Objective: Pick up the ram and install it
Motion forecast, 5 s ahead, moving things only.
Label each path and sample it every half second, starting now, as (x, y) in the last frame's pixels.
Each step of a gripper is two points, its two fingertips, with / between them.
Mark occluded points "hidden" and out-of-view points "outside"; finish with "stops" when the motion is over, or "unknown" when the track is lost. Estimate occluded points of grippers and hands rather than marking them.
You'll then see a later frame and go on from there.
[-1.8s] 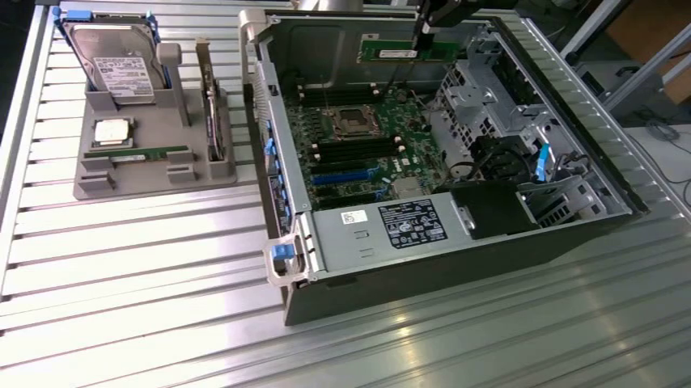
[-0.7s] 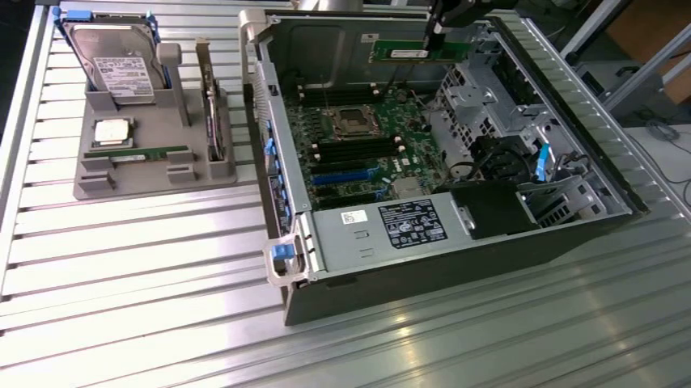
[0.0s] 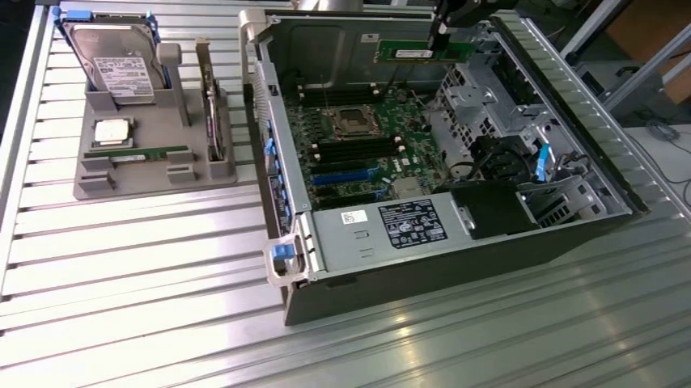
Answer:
green RAM stick: (430, 51) (435, 51) (441, 51) (444, 51) (444, 51) (441, 54) (439, 57) (437, 60) (435, 63) (433, 65) (431, 68)
black robot gripper: (439, 50)/(438, 45) (445, 50)/(444, 45) (451, 50)/(450, 45) (453, 50)/(452, 45) (453, 50)/(452, 45) (452, 52)/(451, 48) (450, 55)/(449, 51) (449, 58)/(448, 53) (447, 60)/(446, 56) (445, 63)/(444, 59) (443, 66)/(442, 62)

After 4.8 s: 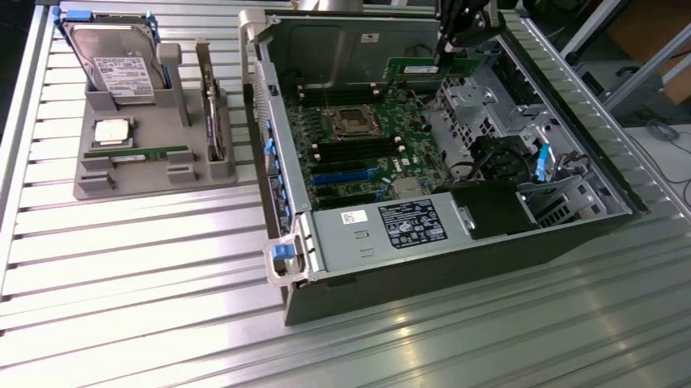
green RAM stick: (432, 67) (430, 70) (429, 73) (428, 77) (426, 79) (425, 80) (425, 82) (425, 83) (424, 85) stops
black robot gripper: (444, 65)/(443, 60) (442, 68)/(441, 64) (441, 71)/(440, 67) (439, 74)/(438, 70) (438, 76)/(437, 72) (437, 78)/(436, 74) (436, 80)/(435, 75) (436, 81)/(434, 77) (435, 83)/(433, 79) stops

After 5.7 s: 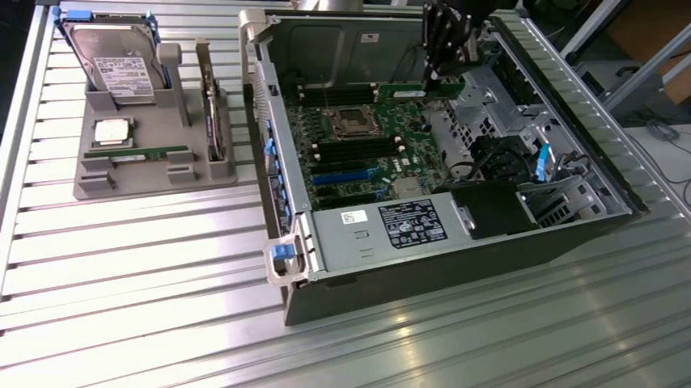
green RAM stick: (420, 92) (419, 94) (418, 96) (418, 98) (417, 100) (416, 101) (415, 104) (414, 105) (412, 107) stops
black robot gripper: (431, 89)/(430, 85) (430, 92)/(429, 88) (429, 94)/(428, 90) (428, 96)/(427, 91) (427, 98)/(426, 93) (425, 99)/(424, 95) (425, 101)/(424, 97) (424, 103)/(422, 99) (422, 105)/(421, 100) stops

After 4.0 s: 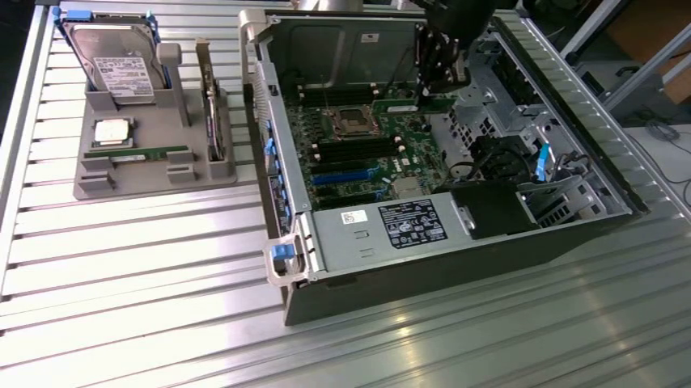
green RAM stick: (412, 107) (412, 109) (411, 111) (410, 113) (409, 114) (408, 116) (407, 117) (407, 119) (406, 121) stops
black robot gripper: (422, 105)/(421, 100) (421, 107)/(420, 102) (421, 109)/(420, 104) (420, 111)/(419, 106) (419, 112)/(418, 108) (418, 113)/(417, 109) (417, 115)/(416, 111) (416, 117)/(415, 113) (414, 119)/(413, 115) stops

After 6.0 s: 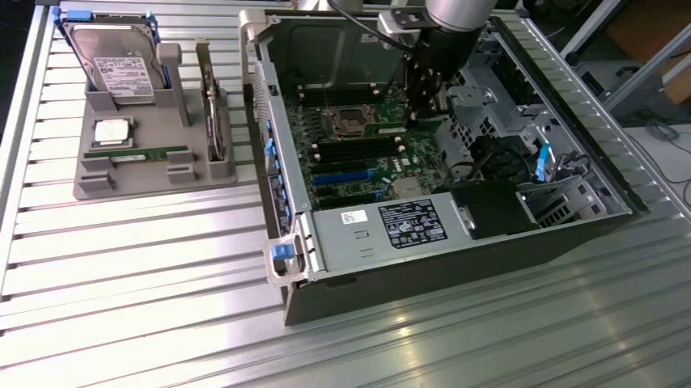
green RAM stick: (403, 128) (402, 130) (401, 131) (401, 133) (400, 134) (399, 136) (398, 136) (397, 137) (396, 138) (393, 139) (388, 139)
black robot gripper: (411, 126)/(410, 122) (411, 128)/(410, 123) (410, 129)/(409, 125) (409, 130)/(408, 126) (408, 132)/(407, 128) (407, 133)/(406, 129) (406, 134)/(405, 130) (406, 135)/(405, 131) (405, 137)/(404, 132) (401, 137)/(400, 133) (397, 137)/(396, 133)

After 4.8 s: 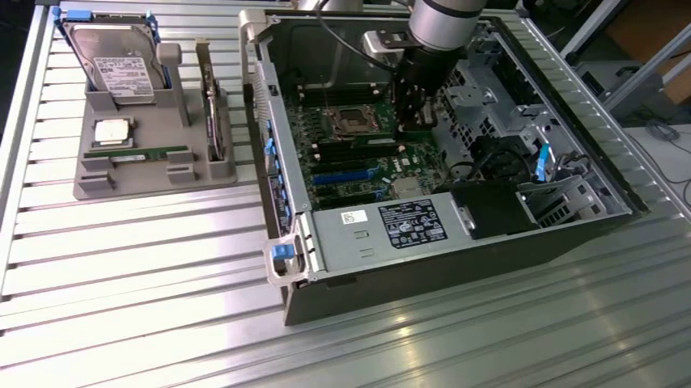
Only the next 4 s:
green RAM stick: (390, 139) (386, 140) (378, 140) (373, 141) (366, 142) (357, 143) stops
black robot gripper: (398, 137)/(397, 133) (395, 138)/(393, 133) (387, 138)/(385, 134) (381, 139)/(380, 135) (375, 140)/(374, 136) (367, 141)/(366, 137) stops

